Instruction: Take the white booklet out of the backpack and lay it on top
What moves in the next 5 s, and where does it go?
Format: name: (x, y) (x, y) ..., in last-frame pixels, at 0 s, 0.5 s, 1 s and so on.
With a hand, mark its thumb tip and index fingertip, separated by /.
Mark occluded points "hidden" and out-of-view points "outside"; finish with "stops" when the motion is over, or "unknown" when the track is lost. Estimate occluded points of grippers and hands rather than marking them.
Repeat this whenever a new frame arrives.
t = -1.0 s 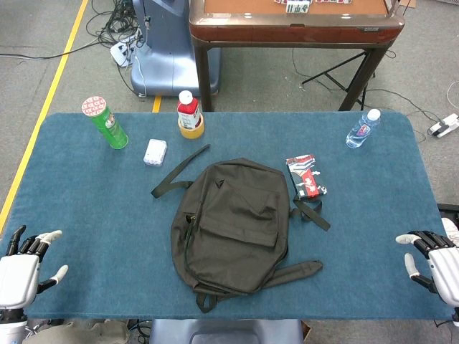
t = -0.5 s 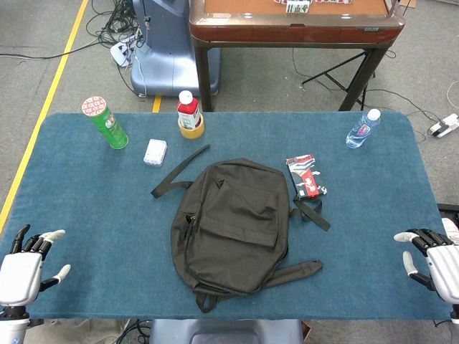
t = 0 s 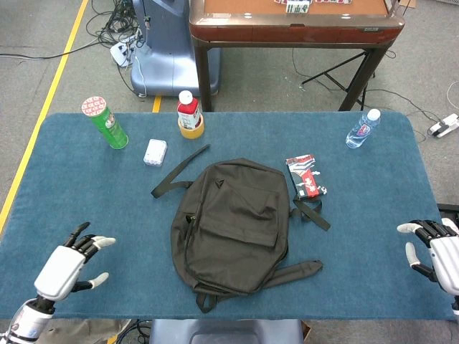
left robot hand: (108, 274)/(115, 240) (154, 288)/(174, 259) (188, 289)/(210, 261) (208, 281)/(226, 259) (217, 267)/(227, 259) (222, 242)/(230, 231) (233, 219)/(240, 207) (233, 213)/(240, 201) (234, 209)/(240, 198) (235, 207)/(240, 197) (229, 204)/(235, 194)
right robot hand: (410, 244)/(397, 229) (410, 242)/(398, 227) (414, 241)/(402, 227) (419, 242)/(408, 227) (421, 242)/(410, 227) (375, 256)/(361, 244) (301, 284)/(287, 277) (273, 276)/(261, 271) (266, 265)/(255, 257) (263, 265)/(253, 250) (257, 261)/(245, 246)

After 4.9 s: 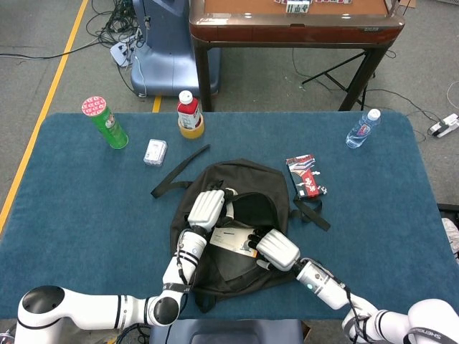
white booklet with yellow spine: (237, 234) (236, 233) (235, 232) (235, 235) (236, 250) (263, 214) (278, 182) (280, 167) (269, 176) (249, 195) (247, 222)
left robot hand: (230, 205)/(237, 195) (223, 199)/(231, 190) (218, 195)/(226, 187) (211, 196)/(218, 187) (206, 202)/(213, 192) (206, 211)/(213, 201) (204, 210)/(210, 200) (210, 222)/(213, 201) (211, 227)/(208, 197) (170, 203)/(163, 176) (140, 203)/(126, 174)
right robot hand: (257, 262)/(246, 247) (252, 258)/(242, 244) (246, 250)/(240, 241) (246, 248)/(242, 240) (257, 249)/(252, 241) (287, 210)/(282, 200) (302, 174)/(297, 164) (299, 158)/(295, 149) (284, 169)/(279, 156) (264, 203)/(250, 172) (281, 215)/(265, 178)

